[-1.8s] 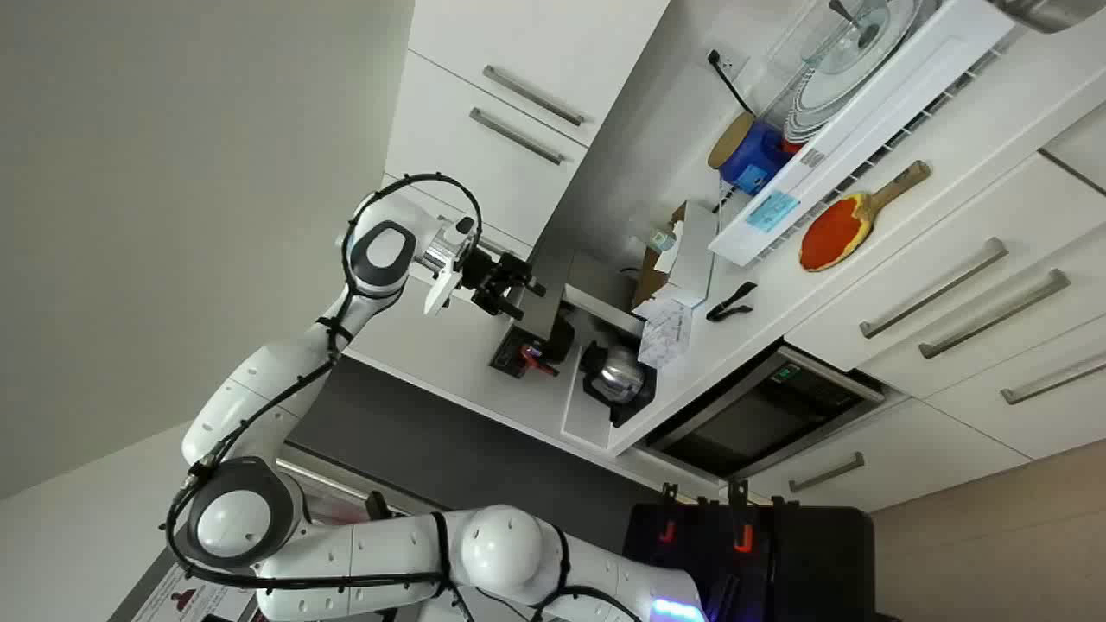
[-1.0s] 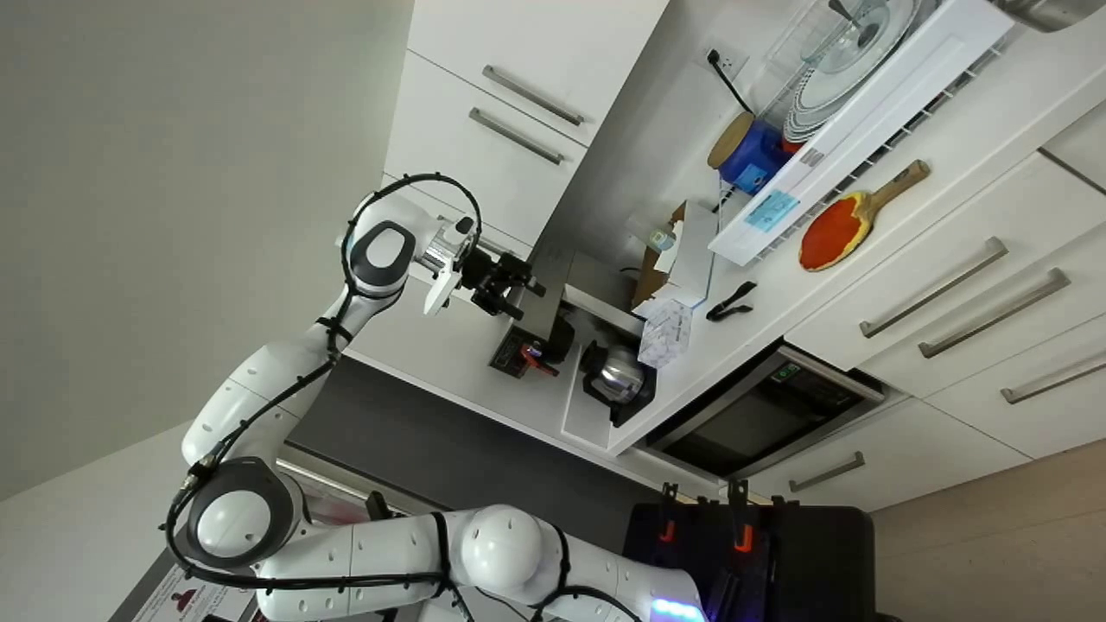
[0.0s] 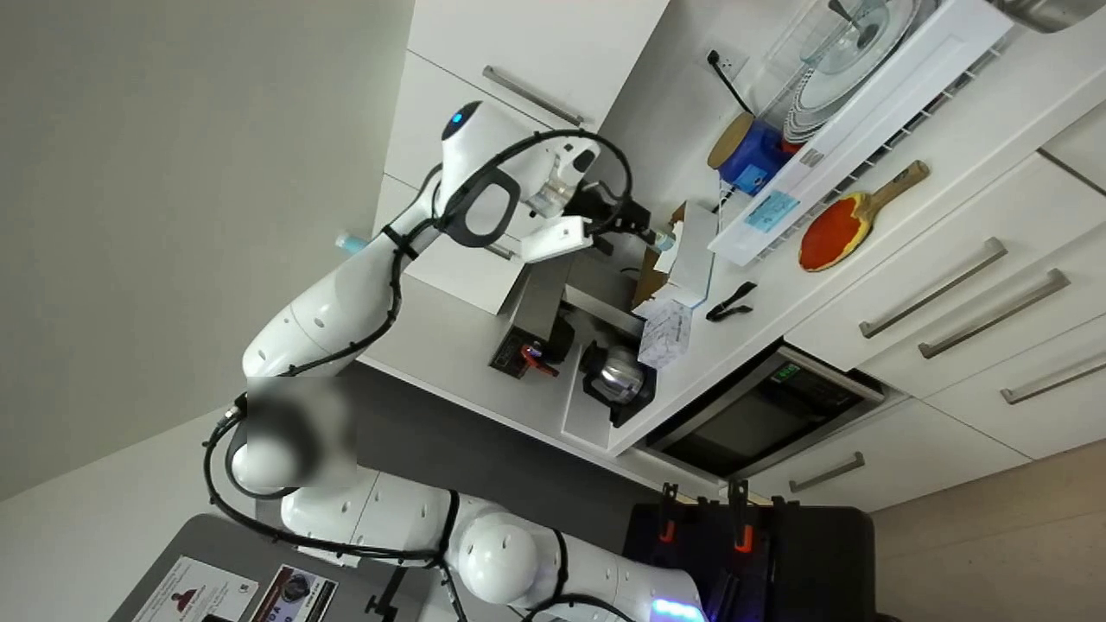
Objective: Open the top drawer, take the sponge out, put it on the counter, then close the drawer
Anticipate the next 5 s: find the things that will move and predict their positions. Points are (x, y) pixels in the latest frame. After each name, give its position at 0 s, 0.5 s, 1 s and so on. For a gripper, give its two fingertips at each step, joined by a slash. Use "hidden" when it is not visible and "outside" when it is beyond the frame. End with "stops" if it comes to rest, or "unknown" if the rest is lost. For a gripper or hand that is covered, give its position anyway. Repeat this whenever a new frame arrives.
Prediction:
gripper: (653, 239)/(614, 250) (727, 253)/(677, 255) (735, 258)/(685, 259) (769, 260)/(714, 247) (839, 281)/(785, 257) (895, 285)/(842, 257) (896, 287)/(843, 259) (935, 307)/(882, 277) (954, 307)/(904, 280) (952, 303)/(906, 278) (940, 295)/(906, 277)

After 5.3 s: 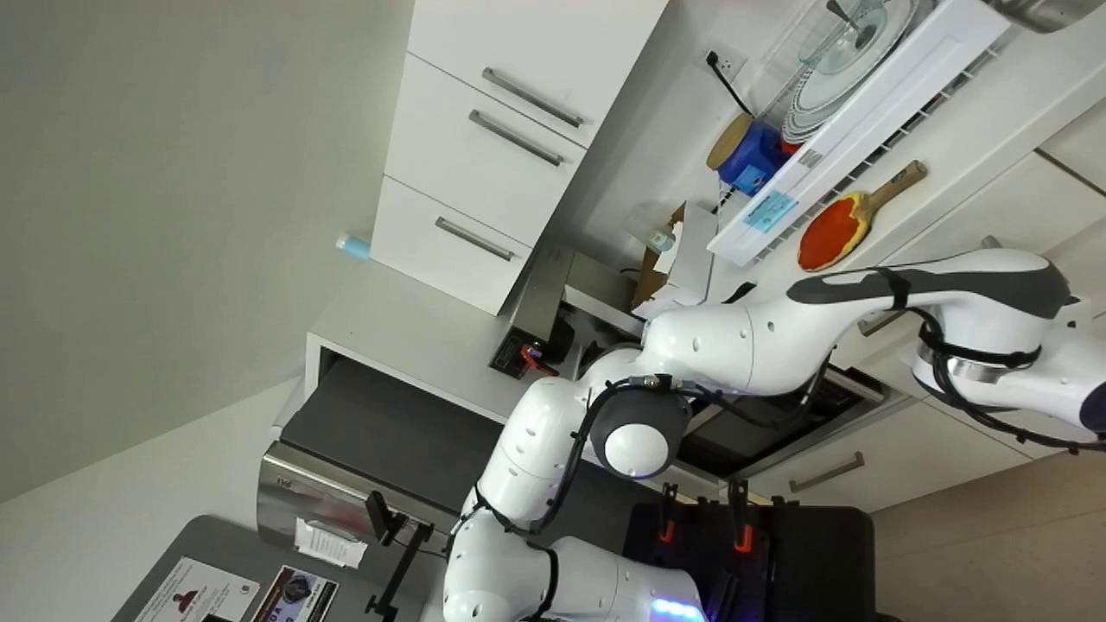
white drawer with wooden interior: (916, 244) (916, 244) (930, 262) (950, 290) (972, 319) stops
blue rectangular sponge: hidden hidden (907, 252) (924, 276) (943, 305) (945, 312) (945, 313) hidden hidden (945, 313) (945, 313)
gripper: (933, 290)/(915, 280) (935, 291)/(928, 286) (952, 317)/(944, 312) (978, 360)/(970, 355) (1009, 407)/(1000, 402) (1080, 406)/(1053, 389) outside/(1074, 372) (1057, 377)/(970, 331) (961, 319)/(886, 274) (882, 333)/(826, 292) (873, 338)/(819, 296)

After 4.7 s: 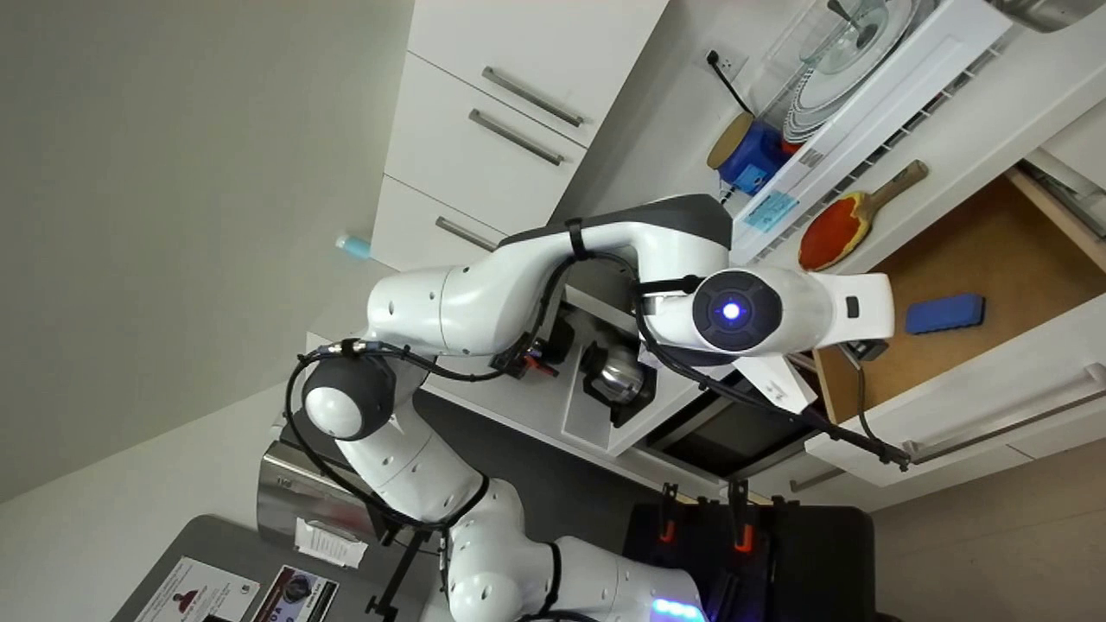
gripper: (869, 336)/(814, 296) (869, 334)/(819, 290) (865, 344)/(829, 295) (859, 358)/(834, 310) (873, 350)/(855, 303) (902, 333)/(885, 286) (915, 320)/(899, 275) (938, 324)/(921, 278) (957, 331)/(940, 285) stops

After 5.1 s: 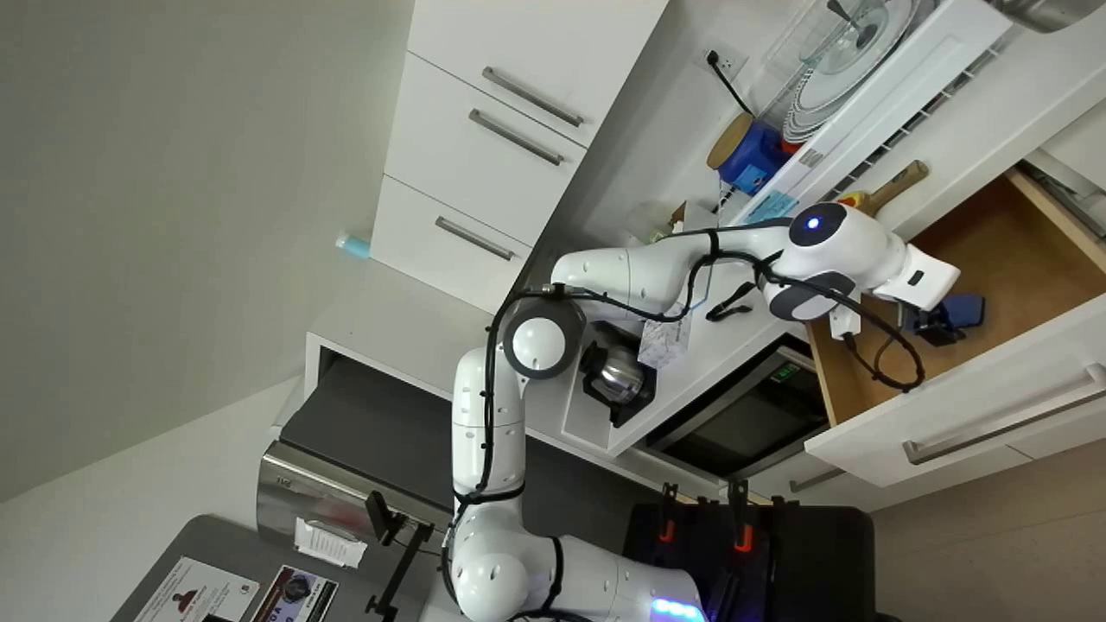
blue rectangular sponge: (945, 313) (944, 316) (943, 306) (942, 296) (888, 297) (769, 280) (717, 282) (735, 283) (754, 284) (772, 286) (779, 289)
gripper: (961, 337)/(948, 290) (963, 330)/(955, 302) (964, 322)/(954, 295) (974, 301)/(954, 275) (916, 299)/(888, 278) (791, 277)/(764, 265) (733, 278)/(711, 270) (751, 291)/(730, 283) (771, 282)/(750, 274) (780, 278)/(753, 265) (785, 280)/(751, 261)

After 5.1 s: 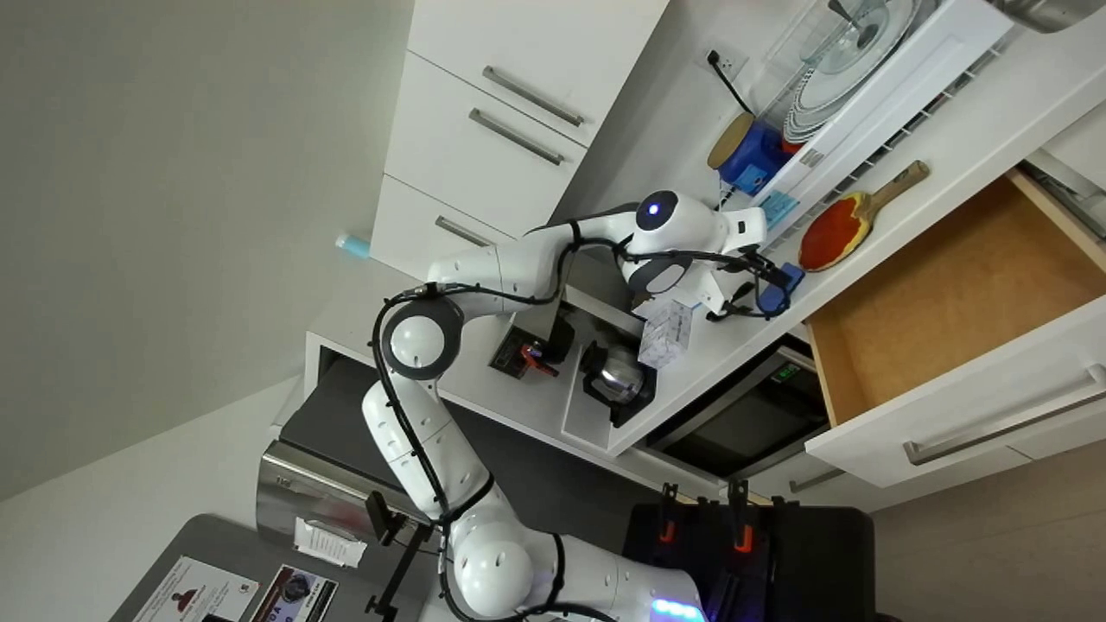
white drawer with wooden interior: (976, 327) (976, 327) (976, 327) (976, 327) (976, 327) (976, 327) (973, 323) (960, 305) (938, 275) (917, 246) (909, 235)
gripper: (789, 282)/(755, 262) (813, 296)/(774, 269) (849, 331)/(801, 289) (863, 360)/(836, 333) (908, 375)/(907, 374) (962, 395)/(961, 395) (990, 402)/(989, 401) (980, 384)/(980, 384) (944, 334)/(944, 333) (899, 281)/(899, 280) (884, 269)/(884, 269)

